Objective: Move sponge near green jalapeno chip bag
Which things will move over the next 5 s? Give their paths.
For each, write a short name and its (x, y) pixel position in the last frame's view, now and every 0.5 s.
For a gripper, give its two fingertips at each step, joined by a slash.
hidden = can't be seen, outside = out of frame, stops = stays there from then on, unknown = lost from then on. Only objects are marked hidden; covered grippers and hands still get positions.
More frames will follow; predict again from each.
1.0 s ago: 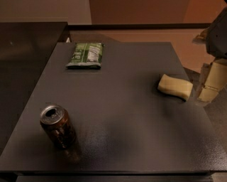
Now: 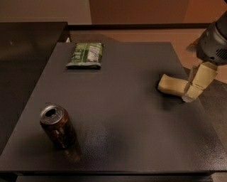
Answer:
yellow sponge: (175, 87) (175, 87) (175, 87) (175, 87) (175, 87) (172, 85) (164, 78) (149, 71) (135, 65) (126, 64) (120, 64)
robot gripper: (186, 100)/(187, 49) (179, 101)/(183, 56) (176, 103)/(180, 62) (174, 100)/(178, 70) (173, 96)/(176, 77) (169, 91)/(173, 79) (161, 84)/(165, 72) (147, 76)/(151, 65) (134, 71)/(137, 60) (126, 70)/(129, 59) (120, 69)/(123, 59)

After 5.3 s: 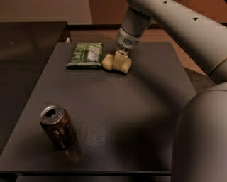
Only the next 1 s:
yellow sponge: (116, 64) (115, 67) (113, 69)
robot gripper: (116, 69)/(119, 59) (113, 75)/(118, 57) (111, 81)/(117, 56)

